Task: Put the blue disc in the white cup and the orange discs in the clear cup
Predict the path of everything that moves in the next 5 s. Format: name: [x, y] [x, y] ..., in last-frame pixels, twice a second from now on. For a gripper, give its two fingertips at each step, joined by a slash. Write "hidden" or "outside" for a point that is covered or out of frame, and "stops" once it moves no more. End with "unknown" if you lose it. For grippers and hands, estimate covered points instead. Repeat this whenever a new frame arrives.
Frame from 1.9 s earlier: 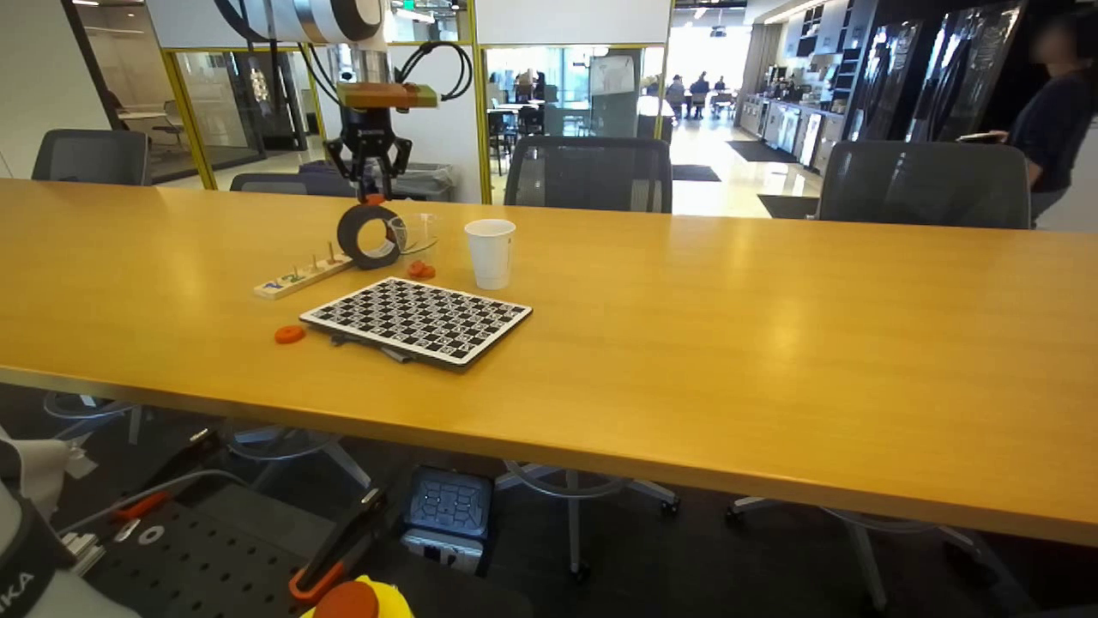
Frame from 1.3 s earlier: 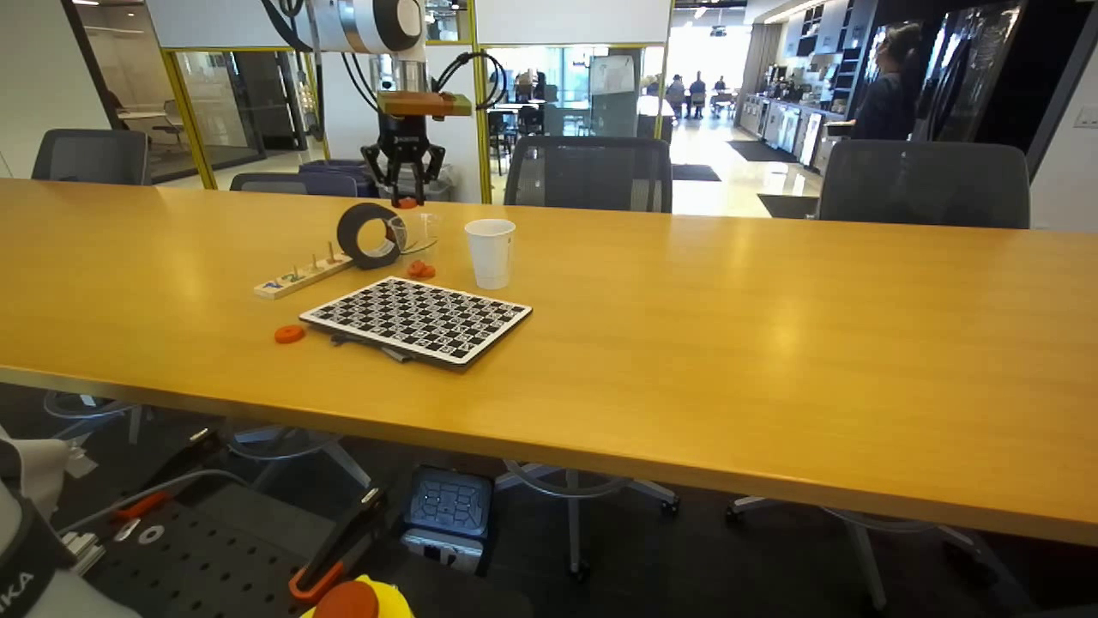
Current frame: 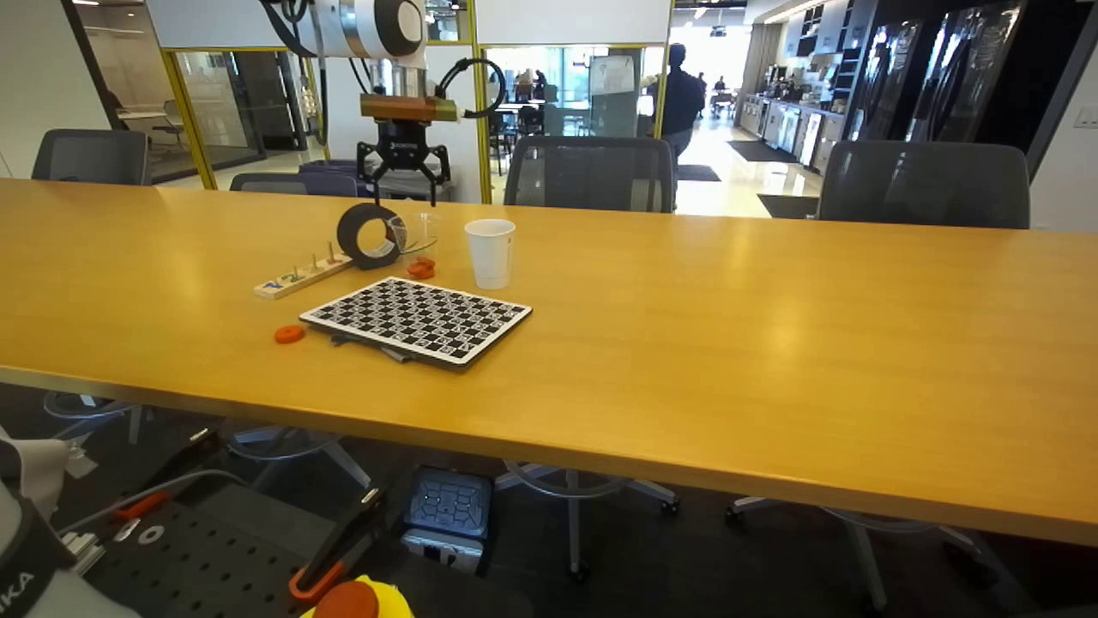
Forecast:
gripper: [432, 206]/[382, 207] [399, 219]/[344, 219] [367, 260]/[315, 257] [337, 296]/[294, 282] [316, 311]/[281, 292] [303, 325]/[269, 304] [304, 332]/[271, 312] [309, 337]/[276, 319] [309, 339]/[278, 322] [308, 340]/[278, 323] [304, 336]/[290, 328]

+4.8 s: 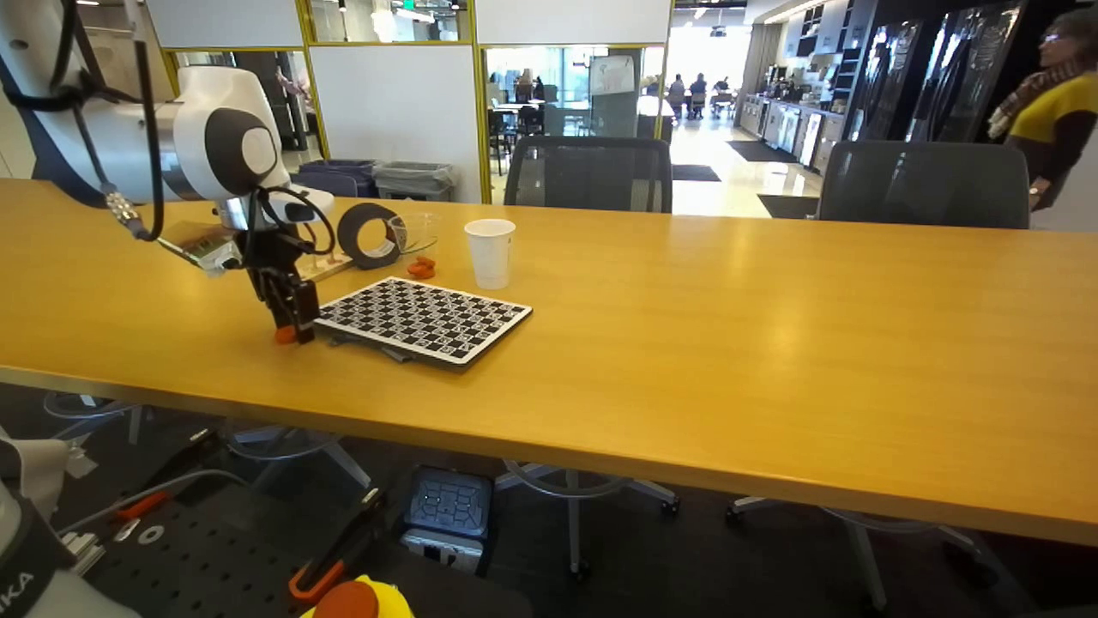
orange disc: [290, 335] [293, 336] [329, 288] [368, 236] [399, 203] [410, 204] [415, 206] [413, 259] stops
gripper: [306, 339]/[286, 328] [307, 336]/[292, 329] [309, 294]/[292, 292] [373, 218]/[352, 218] [420, 201]/[399, 201] [428, 206]/[408, 204] [429, 209]/[408, 207] [434, 209]/[398, 205] [443, 204]/[395, 200] [447, 195]/[390, 191] [410, 187]/[344, 180]

